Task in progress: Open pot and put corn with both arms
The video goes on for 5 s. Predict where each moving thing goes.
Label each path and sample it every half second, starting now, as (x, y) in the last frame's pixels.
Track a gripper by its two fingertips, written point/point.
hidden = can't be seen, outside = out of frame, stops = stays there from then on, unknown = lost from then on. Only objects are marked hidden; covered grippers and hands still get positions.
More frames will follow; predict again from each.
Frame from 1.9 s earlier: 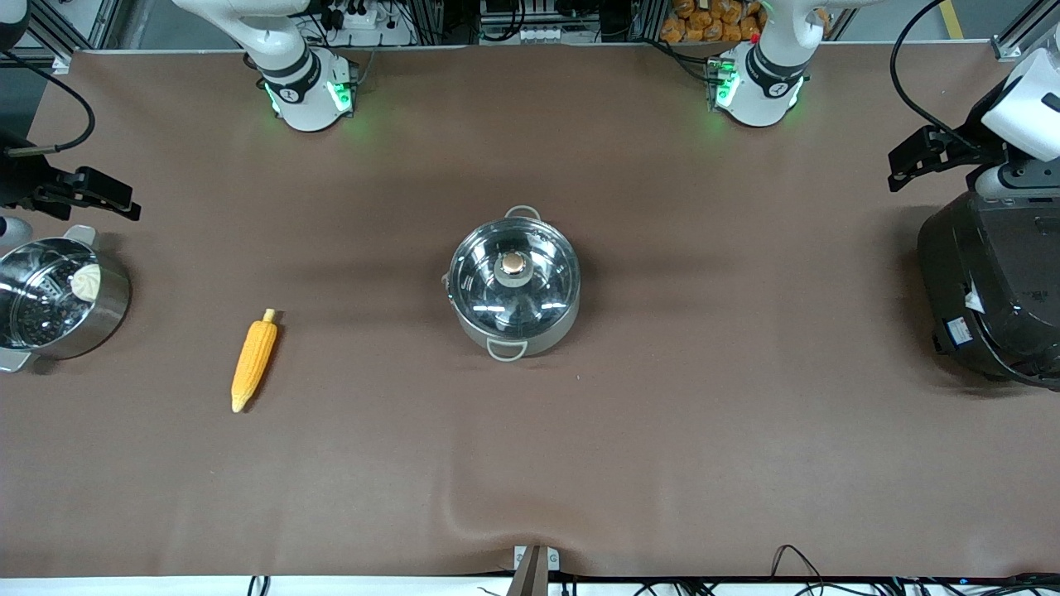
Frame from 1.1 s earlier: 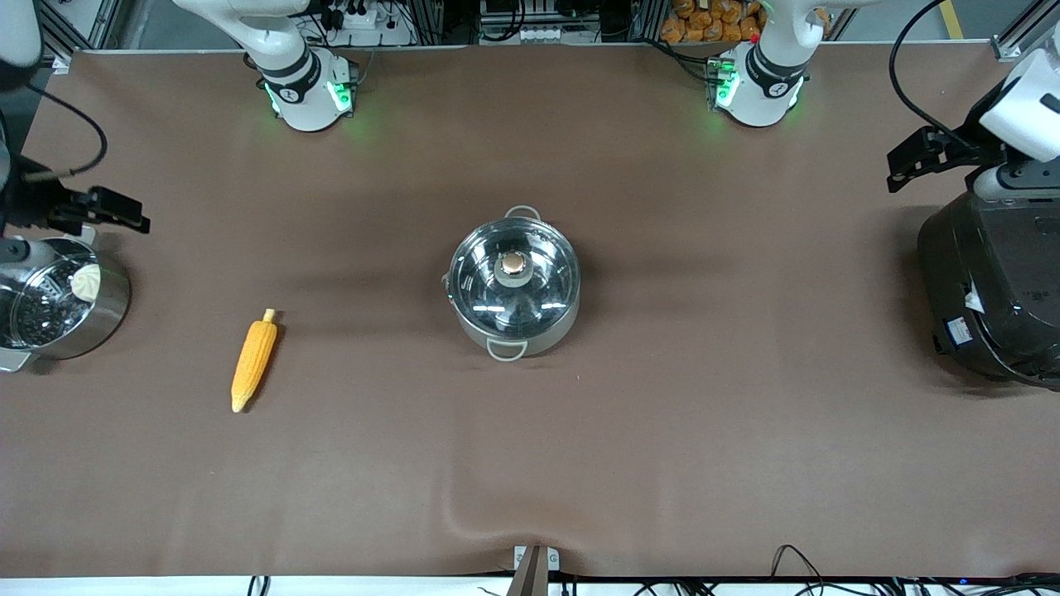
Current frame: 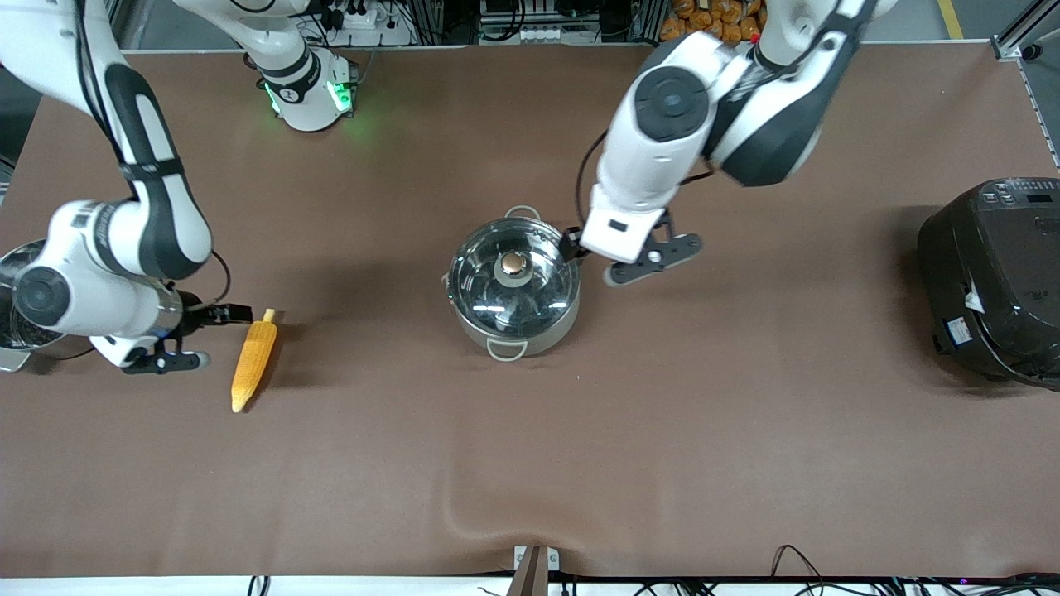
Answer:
yellow corn cob: (253, 361) (253, 361) (253, 361) (253, 361) (259, 361) (251, 364) (241, 353) (275, 323) (330, 303) (411, 285) (491, 267)
glass pot lid with knob: (513, 276) (513, 276) (513, 276) (513, 276) (513, 276) (513, 276) (513, 276) (519, 275) (560, 270) (638, 286) (717, 303)
robot's left gripper: (579, 259)/(630, 239) (522, 271)/(567, 247) (502, 275)/(539, 254) (498, 273)/(533, 255) (500, 273)/(527, 258) (500, 273)/(523, 261) (500, 273)/(523, 261) (500, 273)/(523, 261) (542, 257)/(567, 242) (659, 279)/(682, 261) (720, 303)/(740, 287)
robot's right gripper: (201, 321)/(246, 317) (224, 333)/(267, 329) (230, 348)/(272, 345) (238, 348)/(279, 344) (252, 347)/(272, 344) (248, 353)/(268, 347) (230, 341)/(248, 332) (255, 313)/(273, 299) (310, 287)/(328, 272) (398, 247)/(415, 233) (460, 249)/(475, 233)

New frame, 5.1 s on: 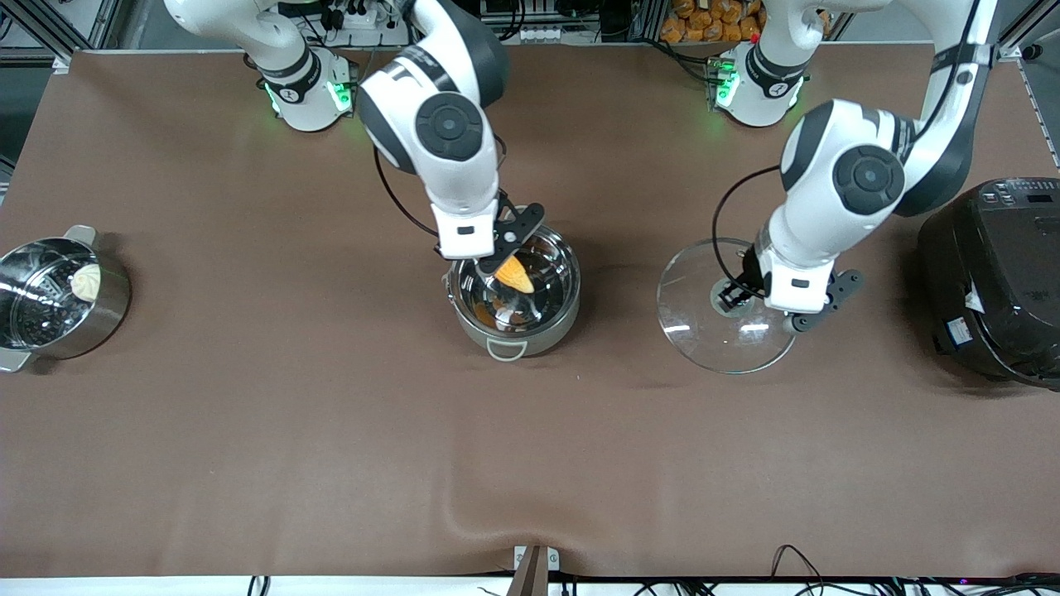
yellow corn cob: (502, 265) (504, 266) (505, 271) (505, 279) (505, 281) (506, 285) stops
robot's left gripper: (723, 305)/(743, 288) (735, 310)/(753, 295) (728, 314)/(744, 300) (720, 312)/(736, 298) (714, 323)/(744, 297) (736, 325)/(771, 300) (769, 318)/(812, 297) (785, 303)/(837, 293) (795, 288)/(852, 282) (825, 255)/(889, 249) (855, 224)/(925, 216)
robot's right gripper: (466, 249)/(481, 234) (476, 257)/(489, 242) (486, 281)/(497, 266) (485, 283)/(497, 269) (485, 276)/(498, 263) (487, 275)/(500, 261) (481, 279)/(511, 250) (479, 280)/(511, 250) (428, 295)/(468, 267) (274, 335)/(328, 310) (161, 314)/(219, 295)

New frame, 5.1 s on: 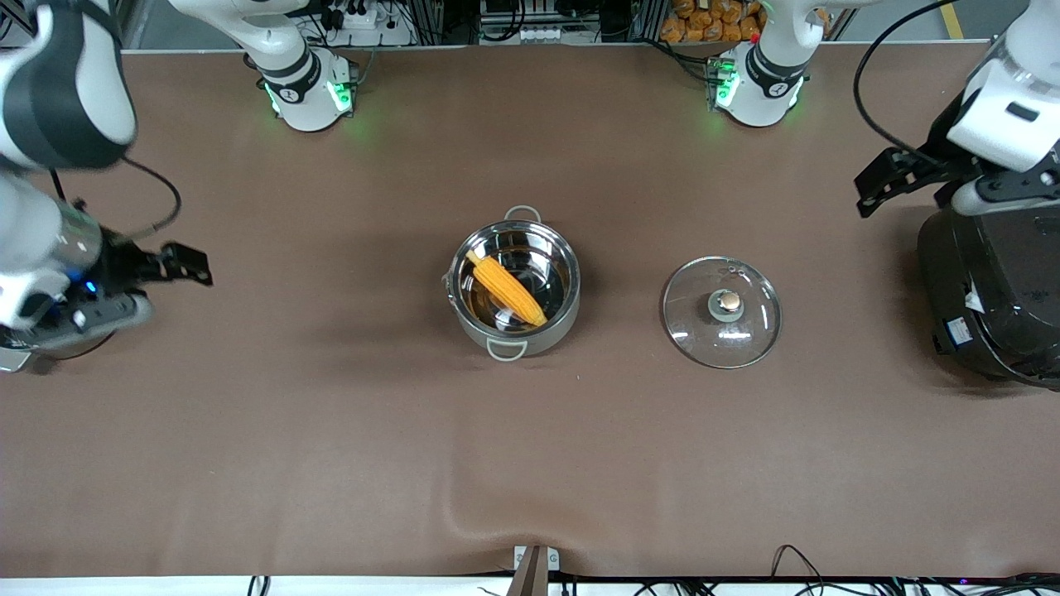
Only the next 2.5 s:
robot's left gripper: (865, 212)/(936, 203) (898, 213)/(971, 205) (879, 244)/(950, 240) (870, 242)/(942, 242) (866, 233)/(937, 234) (884, 226)/(955, 226)
robot's right gripper: (146, 295)/(206, 278) (98, 210)/(162, 203) (74, 195)/(139, 191) (70, 197)/(135, 192) stops

